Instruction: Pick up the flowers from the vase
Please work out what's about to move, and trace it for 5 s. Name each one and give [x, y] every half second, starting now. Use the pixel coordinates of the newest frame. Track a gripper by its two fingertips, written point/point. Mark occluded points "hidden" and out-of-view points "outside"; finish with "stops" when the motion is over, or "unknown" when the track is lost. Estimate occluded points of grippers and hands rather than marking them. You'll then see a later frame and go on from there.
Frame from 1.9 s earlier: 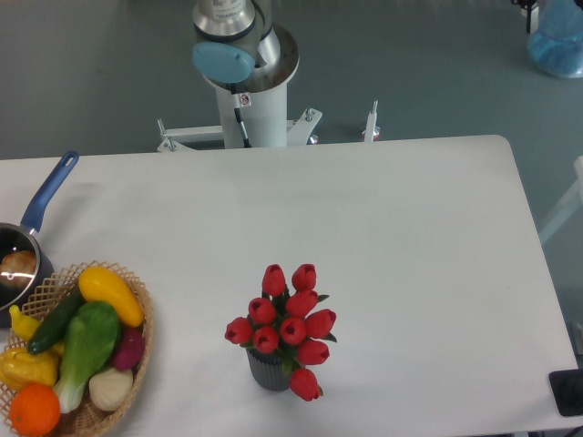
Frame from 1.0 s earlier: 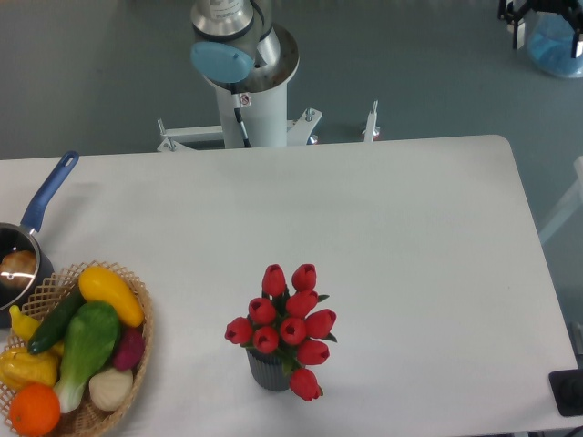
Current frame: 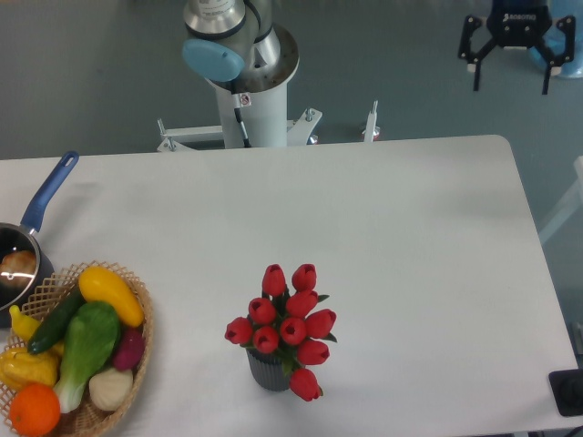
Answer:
gripper: [541, 91]/[476, 89] [508, 133]/[445, 124] [443, 175]/[385, 156] [383, 179]/[330, 156] [371, 216]/[320, 189] [361, 265]/[313, 234] [351, 289]/[303, 256] [339, 304]/[291, 269] [327, 314]/[280, 277] [316, 319]/[270, 281] [306, 334]/[262, 294]

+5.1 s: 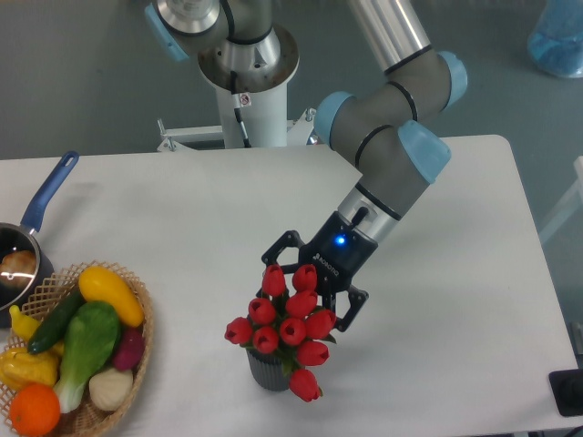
red tulip bouquet: [283, 330] [283, 331] [282, 331] [279, 332] [278, 335] [276, 338] [278, 334] [282, 325] [287, 309] [286, 293] [280, 268]
gripper: [306, 337]/[262, 296] [306, 345]/[261, 303] [304, 349]/[260, 307] [297, 347]/[263, 313] [294, 344]/[267, 319] [287, 341]/[267, 321] [290, 340]/[270, 320] [291, 335]/[270, 314] [299, 322]/[277, 301] [295, 304]/[272, 283] [290, 284]/[265, 263]

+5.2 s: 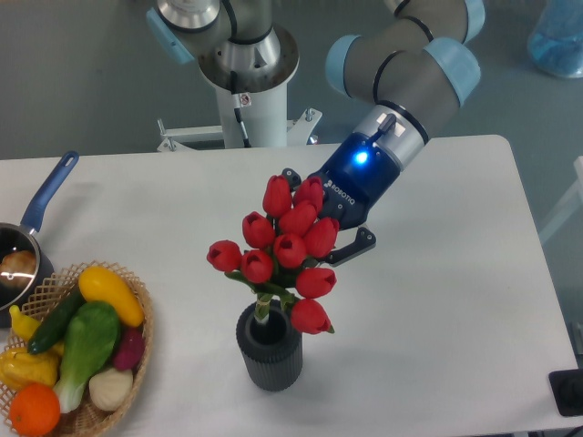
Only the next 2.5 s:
red tulip bouquet: [278, 259] [280, 229] [283, 206] [328, 197] [373, 188] [417, 178]
gripper: [291, 280]/[265, 258] [290, 257]/[264, 234] [294, 239]/[267, 216] [323, 226]/[294, 204] [401, 211]/[370, 193] [409, 209]/[377, 191]

